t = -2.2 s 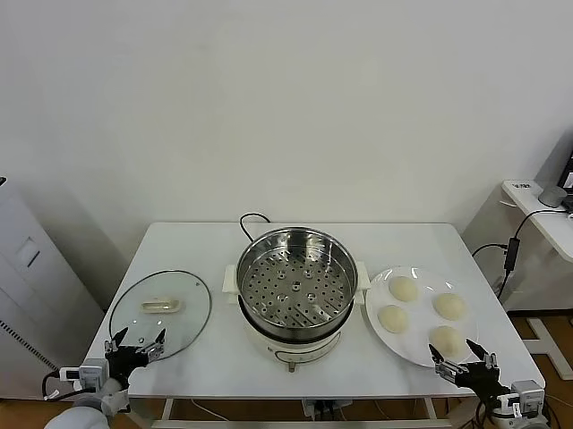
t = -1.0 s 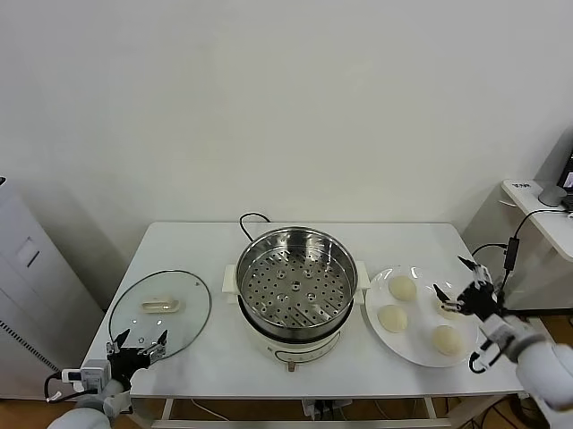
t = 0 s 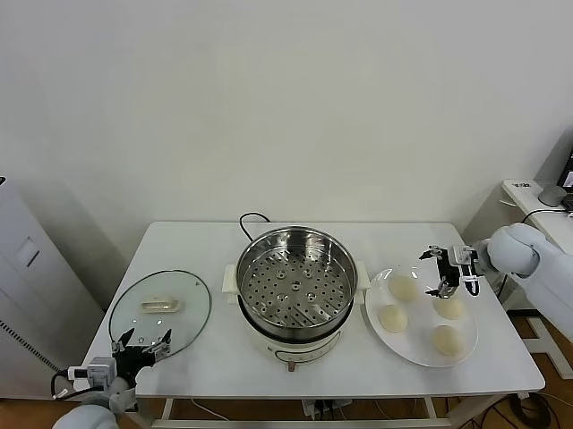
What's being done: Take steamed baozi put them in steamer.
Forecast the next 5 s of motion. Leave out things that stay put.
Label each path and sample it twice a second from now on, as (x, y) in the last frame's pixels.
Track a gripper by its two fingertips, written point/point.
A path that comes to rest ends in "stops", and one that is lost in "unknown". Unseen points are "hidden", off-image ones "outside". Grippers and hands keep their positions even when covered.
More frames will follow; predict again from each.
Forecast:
white baozi: (403, 288) (403, 288) (403, 288) (402, 285) (400, 271) (357, 232) (313, 226) (295, 243) (292, 256) stops
robot's left gripper: (133, 331)/(168, 331) (138, 330)/(172, 330) (139, 332)/(173, 332) (139, 333)/(173, 333) (139, 335)/(173, 335) (142, 336)/(177, 337) stops
robot's right gripper: (424, 262)/(429, 294) (411, 266)/(419, 296) (403, 275)/(412, 302) (402, 281)/(408, 299) (397, 258)/(404, 276) (350, 212)/(364, 229) (293, 223)/(314, 233) (287, 247)/(308, 251) (284, 260)/(304, 263) (281, 255)/(313, 261) (316, 238)/(349, 250)

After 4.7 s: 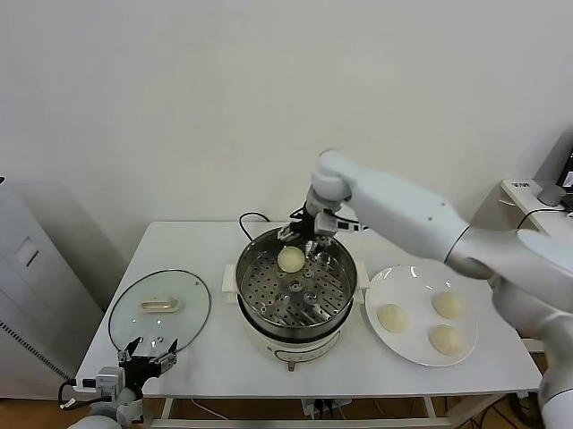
white baozi: (393, 318) (393, 318) (393, 318) (393, 318) (393, 318) (392, 318) (394, 306) (380, 289) (337, 276) (293, 263) (271, 268)
robot's right gripper: (288, 249)/(320, 256) (340, 236)/(373, 254) (388, 253)/(408, 283) (397, 281)/(411, 311) (395, 300)/(409, 330) (392, 310)/(401, 333) (394, 308)/(399, 323) (394, 265)/(399, 280) (342, 238)/(345, 254) (292, 247)/(293, 263) (275, 270)/(275, 285)

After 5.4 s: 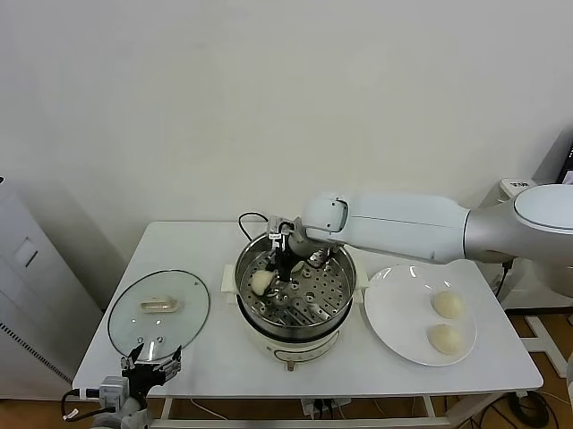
white baozi: (447, 340) (447, 340) (447, 340) (447, 340) (447, 340) (445, 339) (443, 338) (419, 293) (370, 247) (318, 266) (292, 292)
robot's right gripper: (271, 277)/(270, 296) (291, 253)/(290, 284) (383, 246)/(392, 278) (429, 284)/(443, 317) (443, 309)/(460, 341) (441, 323)/(458, 355) (441, 330)/(451, 349) (434, 305)/(443, 322) (363, 238)/(374, 253) (292, 262)/(310, 271) (285, 301)/(306, 303)

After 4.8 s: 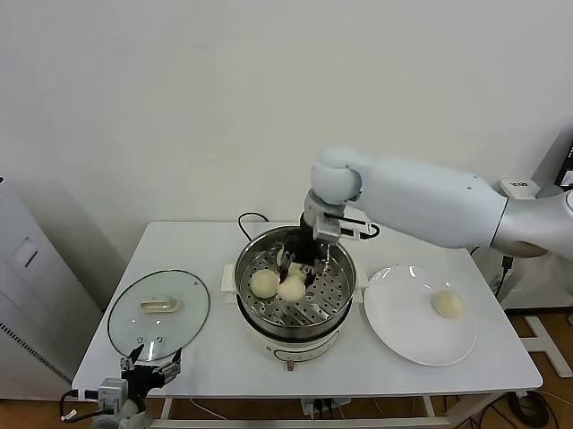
white baozi: (292, 288) (291, 297) (290, 307) (290, 313) stops
white baozi: (449, 305) (449, 305) (449, 305) (449, 305) (449, 305) (449, 305) (449, 305) (448, 304) (449, 298) (432, 277) (380, 249)
robot's right gripper: (285, 288)/(306, 293) (284, 313)/(305, 312) (280, 314)/(315, 310) (309, 246)/(343, 260) (396, 226)/(420, 252) (436, 256)/(457, 284) (439, 279)/(458, 307) (439, 291)/(457, 319) (446, 297)/(455, 313) (436, 269)/(443, 285) (377, 237)/(381, 254)

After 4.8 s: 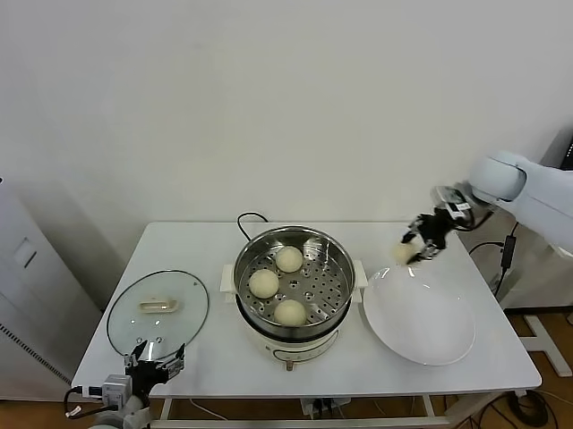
white baozi: (406, 253) (343, 243) (326, 265) (323, 278) (323, 283) stops
robot's left gripper: (146, 344)/(181, 346) (148, 342)/(184, 343) (146, 343)/(182, 344) (146, 343)/(181, 345) (143, 344)/(179, 344) (145, 328)/(180, 327) (146, 314)/(182, 315) (126, 306)/(163, 312) (116, 288)/(140, 307) (145, 294)/(153, 314) (150, 284)/(156, 304)
robot's right gripper: (404, 247)/(410, 264) (347, 237)/(350, 254) (330, 259)/(331, 276) (327, 275)/(328, 292) (325, 255)/(323, 286) (334, 199)/(320, 226) (384, 199)/(357, 213) (457, 242)/(426, 246) (468, 258)/(436, 260) (472, 267)/(439, 269) (471, 272)/(439, 275)

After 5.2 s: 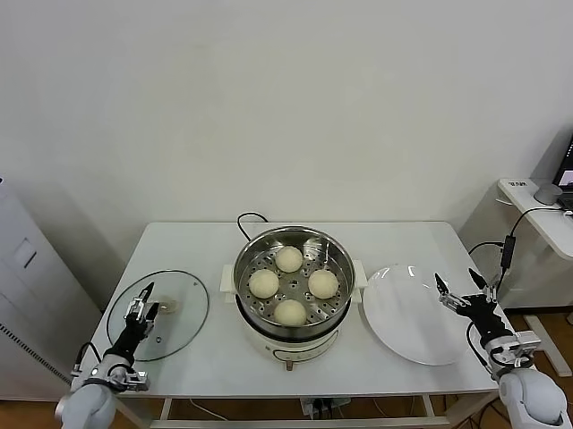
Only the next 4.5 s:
glass lid with cream handle: (159, 315) (149, 300) (139, 285) (151, 270) (183, 258) (232, 260) (269, 266) (278, 270) (288, 274) (294, 276)
robot's left gripper: (151, 285)/(158, 303) (156, 288)/(159, 295) (142, 272)/(143, 273) (136, 240)/(137, 242) (181, 230)/(181, 232) (232, 231)/(233, 233) (272, 236)/(273, 238) (293, 242)/(293, 243) (298, 247)/(298, 249) (297, 248)/(297, 250)
robot's right gripper: (473, 272)/(441, 274) (481, 269)/(448, 272) (483, 266)/(449, 269) (483, 262)/(449, 264) (482, 257)/(448, 260) (482, 256)/(449, 260) (482, 258)/(449, 261) (485, 259)/(452, 262) (490, 261)/(456, 264) (490, 262)/(456, 265)

